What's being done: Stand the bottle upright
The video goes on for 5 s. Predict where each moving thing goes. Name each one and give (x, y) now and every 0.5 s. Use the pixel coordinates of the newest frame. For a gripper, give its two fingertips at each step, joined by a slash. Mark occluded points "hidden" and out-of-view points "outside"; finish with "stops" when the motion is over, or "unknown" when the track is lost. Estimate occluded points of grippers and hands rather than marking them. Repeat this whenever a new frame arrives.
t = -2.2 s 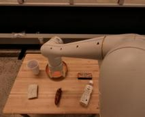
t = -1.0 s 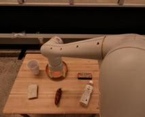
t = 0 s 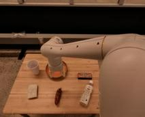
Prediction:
robot's right gripper: (51, 77)/(65, 75) (57, 76)/(71, 75) (70, 75)/(84, 77) (77, 75)/(90, 79) (82, 76)/(94, 82) (84, 79)/(96, 84) (85, 83)/(96, 87) (85, 84)/(96, 89) (84, 84)/(96, 88) (84, 85)/(95, 89) (88, 86)/(93, 88)

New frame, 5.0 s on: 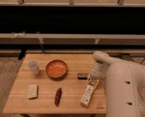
white-labelled plastic bottle: (88, 94) (88, 92) (86, 89) (84, 87) (83, 84) (82, 82) (81, 81) (82, 79) (81, 78) (82, 77) (82, 76)
robot's right gripper: (88, 86)/(93, 88) (90, 85)/(91, 85) (88, 80)/(89, 81) (85, 75)/(86, 75) (84, 73)/(85, 73) (83, 71)/(84, 71) (83, 69)/(84, 69) (82, 67)/(83, 67) (82, 67)/(83, 67) (84, 66)/(85, 66) (83, 65)/(84, 65)

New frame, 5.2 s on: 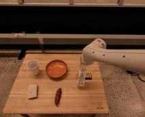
white-labelled plastic bottle: (82, 76) (80, 76) (79, 76) (78, 76) (78, 77) (78, 77) (76, 76) (74, 76) (73, 77) (73, 79) (74, 80)
robot's right gripper: (82, 64)/(83, 64) (80, 64)/(80, 64) (77, 65)/(77, 64) (75, 66)/(76, 66) (75, 67)/(76, 67) (75, 68)/(76, 67) (74, 67)/(75, 66) (72, 67)/(73, 66) (71, 68)/(71, 67) (70, 70)/(70, 69) (69, 73)/(71, 69)

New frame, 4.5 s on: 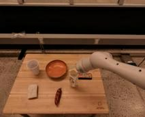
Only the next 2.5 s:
white-labelled plastic bottle: (73, 79) (74, 80) (73, 81) stops
robot's right gripper: (70, 70)/(70, 69) (69, 73)/(71, 69) (67, 79)/(72, 66) (67, 80)/(73, 66) (67, 80)/(73, 66) (68, 79)/(74, 66)

